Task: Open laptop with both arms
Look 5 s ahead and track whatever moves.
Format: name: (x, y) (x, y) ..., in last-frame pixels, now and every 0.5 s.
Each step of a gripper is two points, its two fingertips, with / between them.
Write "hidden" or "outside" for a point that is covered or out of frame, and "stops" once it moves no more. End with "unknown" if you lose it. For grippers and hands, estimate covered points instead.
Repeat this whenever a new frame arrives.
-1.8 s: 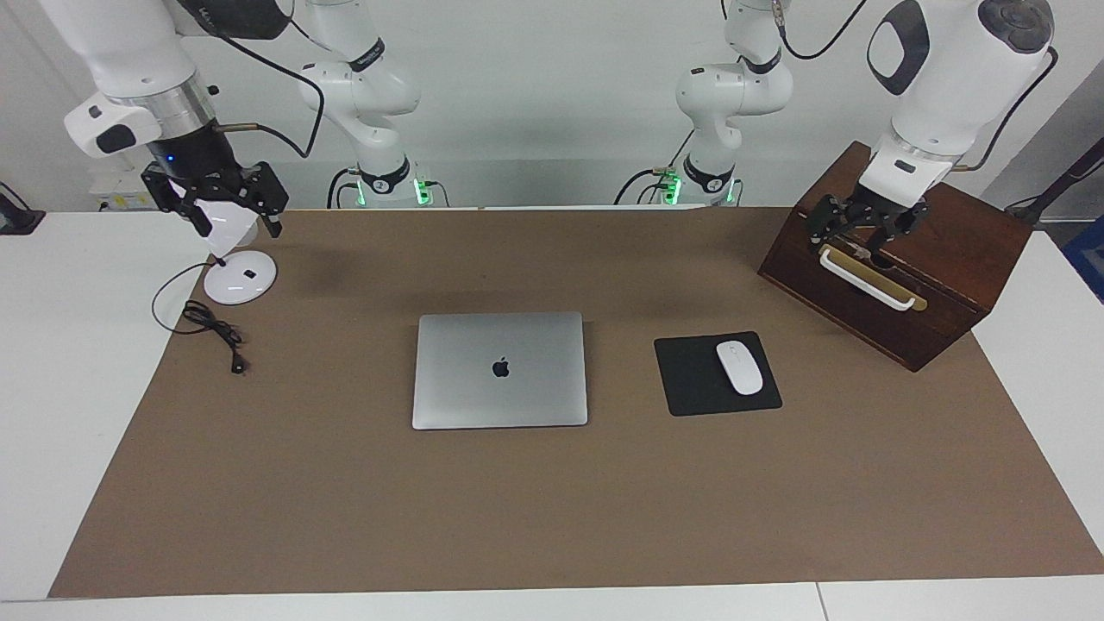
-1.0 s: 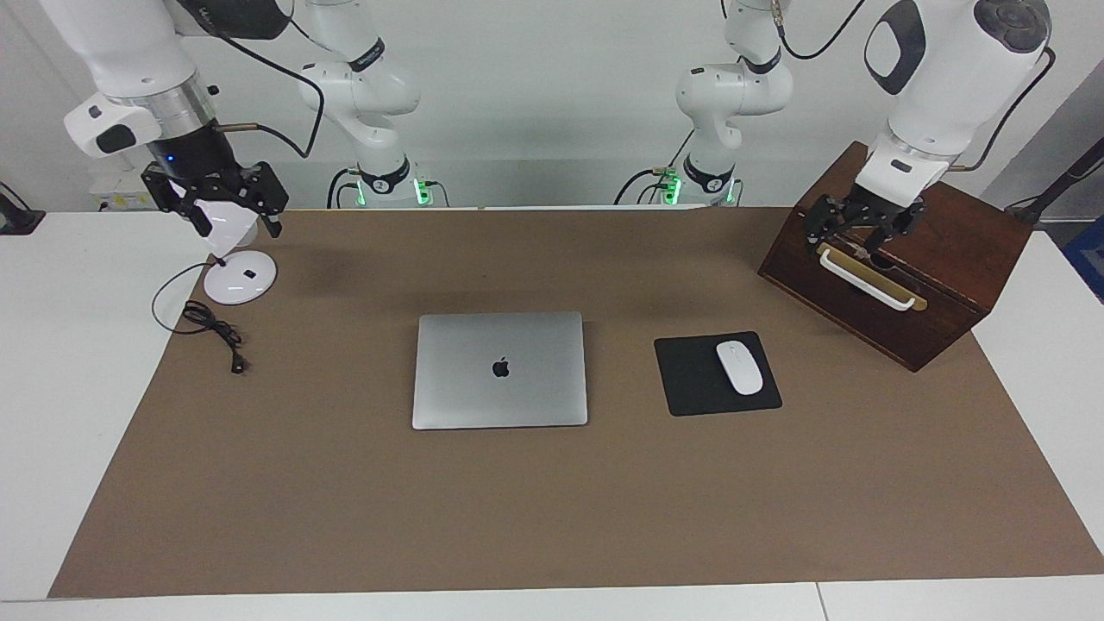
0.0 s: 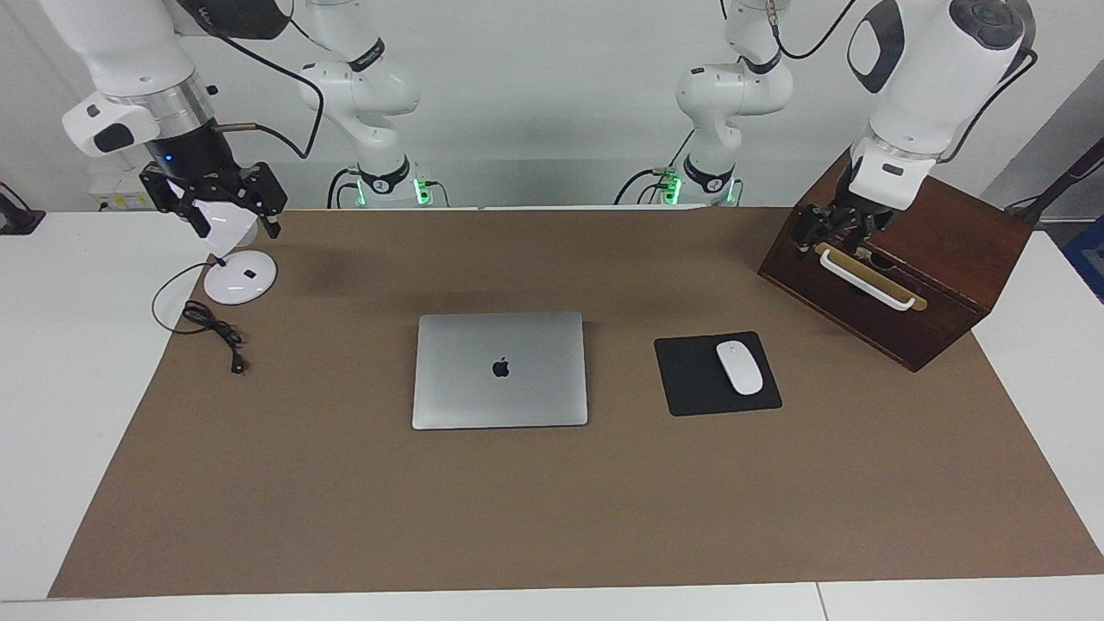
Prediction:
robot's left gripper: (804, 257)/(848, 247) (805, 264)/(823, 250) (758, 286)/(766, 272) (715, 282)/(715, 281) (664, 298)/(664, 297) (648, 312)/(648, 311) (626, 318)/(626, 318) (608, 325)/(608, 325) (599, 324)/(598, 324) (588, 328)/(587, 328) (582, 334)/(581, 333)
robot's right gripper: (207, 232)/(272, 233) (206, 233)/(271, 234) (204, 237)/(269, 238) (213, 264)/(277, 265) (234, 284)/(295, 284) (257, 293)/(313, 291) (353, 302)/(395, 293) (427, 299)/(456, 288) (476, 284)/(493, 277) (484, 289)/(495, 289) (481, 299)/(493, 303)

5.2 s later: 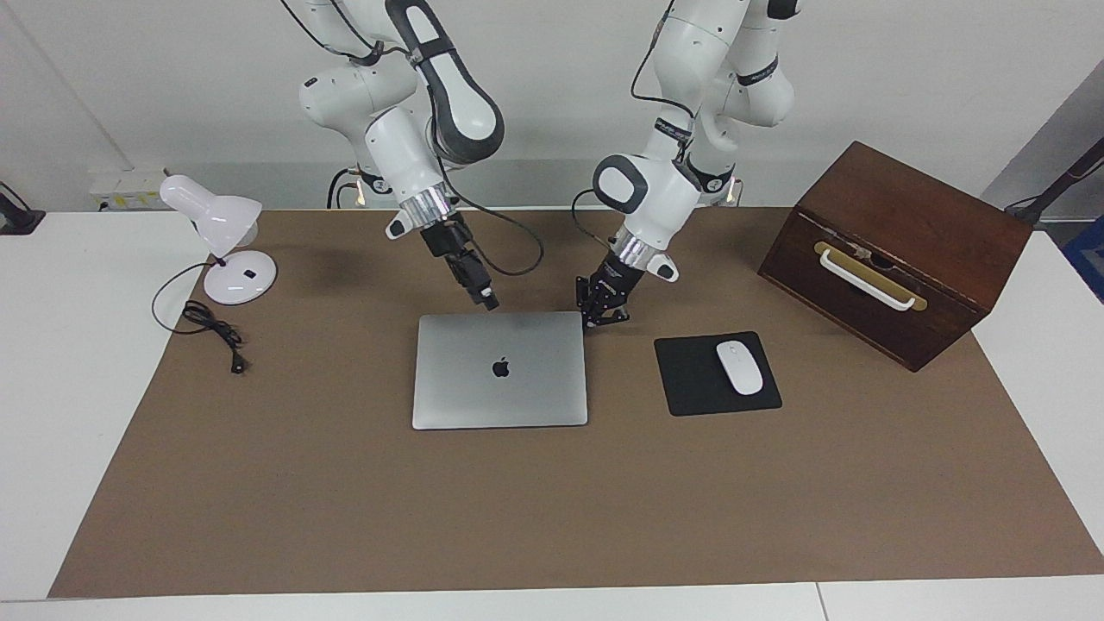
robot's right gripper: (481, 303)/(493, 308) (474, 301)/(485, 303) (472, 296)/(481, 299) (474, 302)/(485, 307) (476, 307)/(488, 315) (481, 312)/(492, 320) (482, 318)/(494, 326) (486, 323)/(499, 330) (486, 328)/(499, 333) (473, 340)/(484, 340) (471, 345)/(479, 342)

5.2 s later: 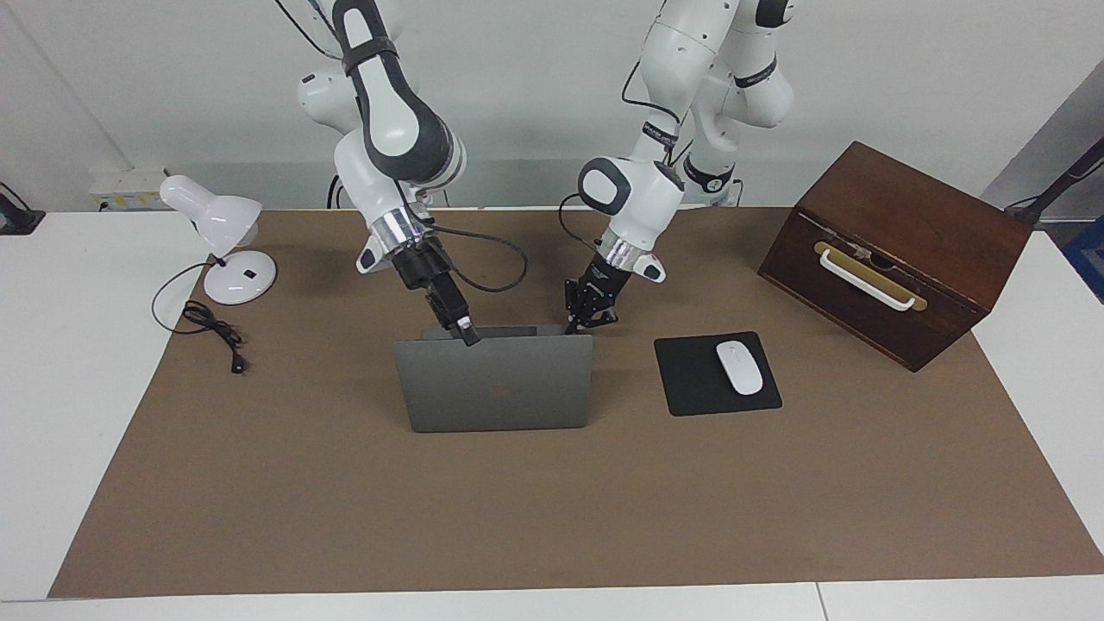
robot's left gripper: (570, 337)/(570, 337) (570, 337)/(570, 337) (568, 337)/(568, 337) (565, 339)/(565, 339) (580, 344)/(579, 344) (646, 361)/(645, 361) (728, 381)/(728, 381) (804, 396)/(804, 396) (837, 409)/(836, 409) (865, 396)/(865, 395) (863, 352)/(863, 352)
robot's right gripper: (467, 348)/(475, 343) (455, 356)/(459, 349) (450, 367)/(454, 361) (449, 381)/(453, 376) (457, 383)/(463, 379) (509, 339)/(513, 329) (513, 306)/(523, 281) (494, 301)/(523, 256) (425, 323)/(474, 279) (364, 311)/(426, 277) (289, 269)/(353, 251)

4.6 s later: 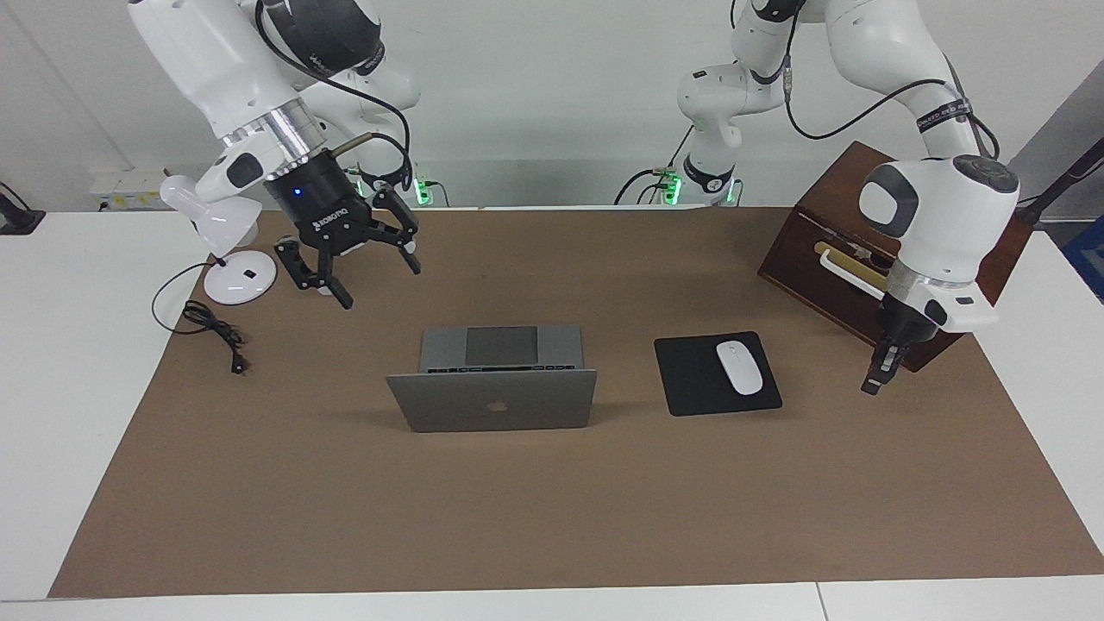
robot's left gripper: (871, 387)/(871, 387) (859, 335)/(860, 334) (843, 277)/(843, 277) (830, 281)/(859, 263) (822, 287)/(861, 264) (813, 290)/(853, 269) (819, 276)/(867, 263) (831, 267)/(884, 257) (809, 265)/(865, 260) (822, 269)/(880, 265) (825, 269)/(880, 263)
robot's right gripper: (349, 303)/(412, 272) (278, 254)/(342, 244) (265, 213)/(326, 218) (234, 221)/(296, 227) (233, 224)/(295, 228) (226, 225)/(288, 229) stops

